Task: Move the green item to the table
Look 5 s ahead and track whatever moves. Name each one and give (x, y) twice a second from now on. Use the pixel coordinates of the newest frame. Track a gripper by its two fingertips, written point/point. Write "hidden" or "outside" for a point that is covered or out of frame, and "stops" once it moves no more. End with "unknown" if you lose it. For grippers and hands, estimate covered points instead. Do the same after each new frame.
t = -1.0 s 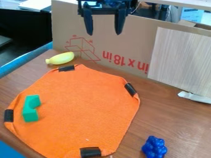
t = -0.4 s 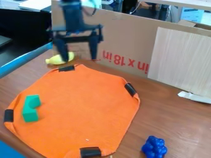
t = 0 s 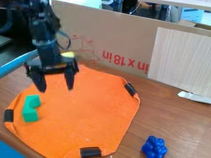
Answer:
green arch block: (31, 109) (31, 109) (31, 109) (31, 109) (31, 108) (32, 108) (64, 82) (115, 93) (145, 108) (156, 104) (151, 94)
orange cloth with black tape: (75, 111) (75, 111) (75, 111) (75, 111) (76, 111) (77, 111) (91, 107) (103, 108) (114, 114) (122, 116) (126, 116)
blue toy grapes: (155, 148) (155, 148) (155, 148) (155, 148) (155, 148) (155, 148) (155, 148) (155, 148) (155, 148) (159, 149) (162, 150)
black robot gripper: (43, 92)/(70, 89) (16, 105)/(45, 102) (10, 110)/(39, 104) (11, 116)/(38, 108) (15, 117)/(38, 110) (22, 114)/(36, 108) (55, 87)/(67, 81) (106, 96)/(118, 91) (136, 111)/(148, 107) (145, 106)/(160, 103) (141, 97)/(155, 93)

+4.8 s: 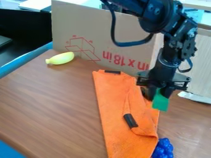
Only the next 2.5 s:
green arch block: (161, 99) (136, 87) (151, 91) (166, 103) (172, 109) (176, 112)
black robot gripper: (150, 100)/(166, 98) (126, 92)/(139, 86) (142, 95)/(155, 89) (157, 106)/(169, 101) (157, 111)/(176, 109) (157, 114)/(180, 114)

